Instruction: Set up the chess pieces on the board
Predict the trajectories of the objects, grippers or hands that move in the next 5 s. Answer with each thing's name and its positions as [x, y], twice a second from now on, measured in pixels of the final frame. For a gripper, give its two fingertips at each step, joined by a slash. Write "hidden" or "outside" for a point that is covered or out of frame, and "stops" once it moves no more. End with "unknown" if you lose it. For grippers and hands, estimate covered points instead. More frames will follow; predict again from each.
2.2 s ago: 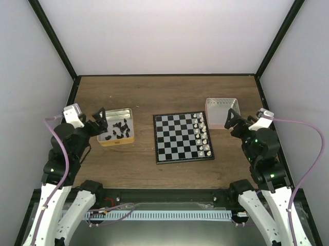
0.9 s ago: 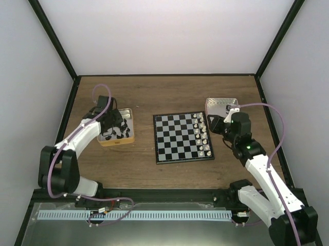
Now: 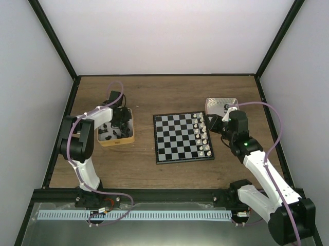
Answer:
robot's left gripper: [124, 119]/[127, 118] [122, 114]/[123, 114] [146, 103]/[147, 103] [166, 115]/[167, 115] [167, 118]/[168, 118] [165, 117]/[166, 117] [162, 117]/[167, 118] [137, 104]/[143, 103] [103, 120]/[110, 116] [101, 122]/[106, 119] [105, 121]/[106, 120]

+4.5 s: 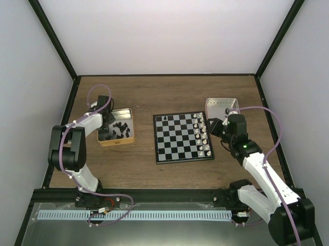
robot's left gripper: [101, 123]/[106, 120] [105, 121]/[106, 120] [133, 110]/[134, 110] [156, 125]/[158, 125] [157, 127]/[163, 127] [159, 127]/[161, 127] [160, 130]/[161, 130] [158, 128]/[160, 128] [158, 128]/[160, 129] [157, 127]/[162, 128] [148, 111]/[157, 112]

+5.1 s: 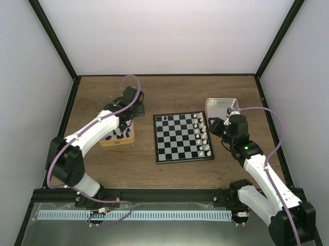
robot's left gripper: [131, 109]/[141, 107] [110, 122]/[120, 117] [113, 129]/[118, 126] [112, 124]/[118, 121] [114, 124]/[118, 122] [114, 122]/[116, 120] [129, 115]/[131, 114] [165, 125]/[167, 125] [171, 127]/[172, 129] [174, 127]/[175, 130] [174, 128]/[175, 130]
robot's right gripper: [209, 119]/[214, 121] [205, 121]/[210, 123] [193, 122]/[199, 124] [190, 121]/[196, 123] [189, 121]/[195, 122] [189, 120]/[194, 122] [179, 121]/[184, 122] [175, 123]/[180, 126] [175, 126]/[180, 128] [173, 127]/[177, 129] [173, 127]/[175, 128]

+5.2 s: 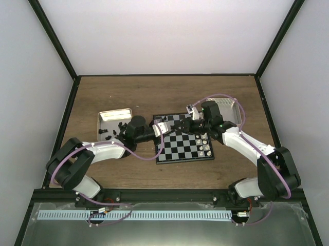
black rook: [175, 128] [175, 122] hidden hidden hidden hidden hidden [159, 118] stops
robot's left gripper: [174, 128]/[175, 130] [161, 112]/[172, 127] [113, 87]/[133, 88] [106, 99]/[124, 96] [108, 101]/[126, 99] [109, 101]/[127, 100] [109, 106]/[126, 102] [116, 125]/[122, 123] stops
robot's right gripper: [174, 127]/[175, 128] [176, 118]/[177, 118] [161, 112]/[162, 112] [156, 114]/[157, 114] [157, 117]/[158, 117] [156, 118]/[161, 116] [154, 102]/[161, 101] [163, 117]/[169, 115] stops

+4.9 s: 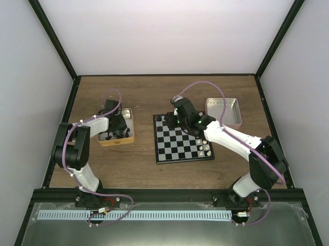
black knight: hidden hidden hidden [159, 110] [169, 114] [171, 116] hidden hidden hidden hidden hidden
robot's left gripper: [118, 125]/[121, 124] [119, 125]/[121, 124] [122, 117]/[125, 116] [153, 111]/[155, 111] [169, 115]/[170, 117] [170, 115]/[171, 118] [169, 114]/[172, 120] [146, 104]/[162, 115] [114, 101]/[135, 102] [105, 102]/[127, 103] [100, 102]/[122, 103]
robot's right gripper: [165, 117]/[170, 116] [165, 117]/[170, 116] [164, 116]/[169, 116] [170, 104]/[177, 105] [172, 108]/[179, 107] [171, 115]/[174, 114] [171, 115]/[172, 115] [178, 114]/[178, 114] [166, 118]/[167, 118] [157, 118]/[158, 118] [157, 120]/[158, 120]

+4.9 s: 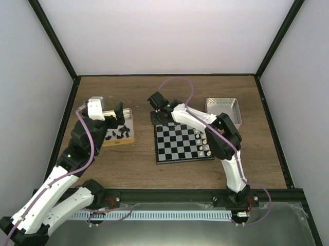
robot's left gripper: [100, 102]/[122, 103] [100, 103]/[122, 103] [100, 103]/[122, 103] [100, 103]/[122, 103] [100, 103]/[122, 103] [101, 103]/[123, 103] [110, 107]/[128, 104] [118, 124]/[125, 121] [112, 130]/[118, 127] [113, 131]/[115, 131] [116, 118]/[117, 117]
robot's right gripper: [157, 120]/[158, 120] [158, 122]/[159, 122] [158, 121]/[159, 121] [158, 122]/[159, 122] [158, 122]/[159, 122] [156, 120]/[160, 120] [160, 111]/[165, 110] [167, 119]/[173, 118] [168, 120]/[173, 120] [168, 120]/[173, 120] [170, 117]/[175, 117]

